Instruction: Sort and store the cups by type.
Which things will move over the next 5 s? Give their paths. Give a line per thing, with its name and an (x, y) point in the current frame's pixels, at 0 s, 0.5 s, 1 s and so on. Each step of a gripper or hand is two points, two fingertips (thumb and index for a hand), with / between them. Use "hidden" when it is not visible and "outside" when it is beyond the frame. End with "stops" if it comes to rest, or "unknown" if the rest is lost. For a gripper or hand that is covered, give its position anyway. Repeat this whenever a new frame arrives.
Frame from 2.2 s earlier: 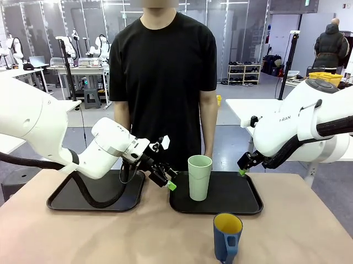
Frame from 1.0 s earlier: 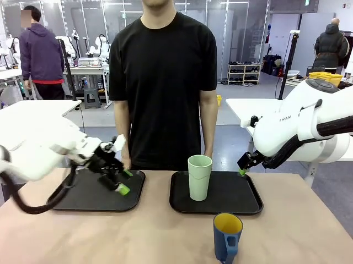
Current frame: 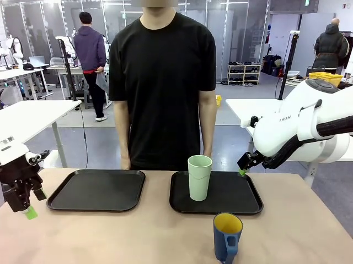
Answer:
hand on the left: (130, 173)/(127, 180) (130, 173)/(127, 180) (130, 173)/(127, 181) (124, 172)/(122, 180) (118, 171)/(114, 180) (121, 173)/(118, 181) (127, 173)/(124, 181) (129, 173)/(126, 181) stops
hand on the right: (203, 169)/(206, 177) (203, 169)/(205, 177) (200, 34)/(208, 30) (197, 141)/(215, 165) (193, 144)/(211, 168) (193, 146)/(211, 171) (195, 147)/(211, 173) stops
robot's right gripper: (264, 167)/(243, 171) (264, 167)/(243, 171) (264, 167)/(243, 171) (264, 167)/(243, 171) (264, 167)/(243, 171) (269, 168)/(249, 177) (300, 155)/(293, 175) (287, 153)/(292, 175) (286, 155)/(292, 179) (286, 172)/(295, 196) (268, 193)/(278, 218)

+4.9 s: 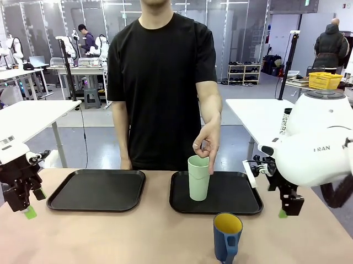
robot's right gripper: (273, 192)/(283, 217) (259, 195)/(269, 219) (253, 210)/(266, 237) (249, 218)/(262, 245) (239, 213)/(251, 238) (238, 213)/(251, 238) (232, 220)/(248, 244) (229, 227)/(246, 251) (222, 227)/(241, 250) (216, 220)/(236, 243) (217, 227)/(238, 250)

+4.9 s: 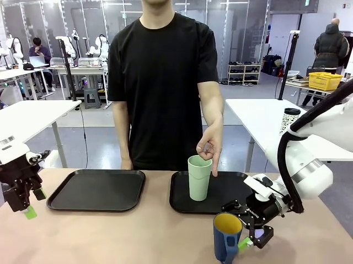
blue mug with yellow interior: (227, 238) (227, 238) (226, 238) (226, 237) (225, 234) (221, 219) (220, 195) (219, 192) (203, 192) (166, 192) (138, 194)
hand on the right: (199, 150)/(215, 176) (198, 150)/(214, 176) (198, 151)/(214, 176) (200, 146)/(216, 164) (203, 145)/(215, 152) (204, 170)/(208, 178) (207, 172)/(211, 179) (205, 171)/(208, 178) (204, 170)/(207, 178) outside outside
robot's right gripper: (217, 226)/(238, 249) (215, 228)/(237, 251) (212, 230)/(234, 252) (211, 232)/(230, 252) (211, 235)/(224, 248) (206, 212)/(221, 230) (206, 184)/(216, 204) (205, 182)/(215, 201) (196, 185)/(205, 204) (154, 182)/(158, 199) (127, 186)/(127, 202)

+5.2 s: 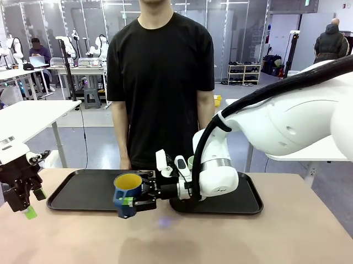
blue mug with yellow interior: (127, 195) (114, 189) (101, 183) (95, 181) (93, 183) (95, 182) (98, 180) (99, 181) stops
robot's right gripper: (120, 185)/(117, 201) (107, 177)/(101, 192) (99, 168)/(89, 182) (91, 173)/(80, 187) (93, 173)/(82, 186) (94, 171)/(81, 182) (103, 167)/(90, 177) (103, 172)/(90, 181) (104, 173)/(91, 182) (105, 174)/(89, 185) (105, 174)/(89, 185)

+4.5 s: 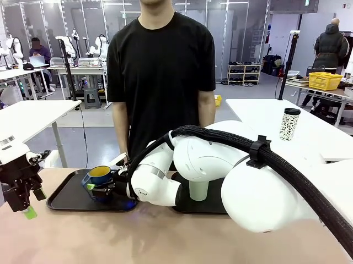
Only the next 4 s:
robot's right gripper: (105, 174)/(89, 185) (105, 174)/(89, 185) (105, 174)/(89, 185) (106, 176)/(89, 186) (109, 175)/(92, 184) (109, 178)/(92, 188) (112, 182)/(95, 193) (120, 183)/(102, 196) (126, 192)/(107, 207)

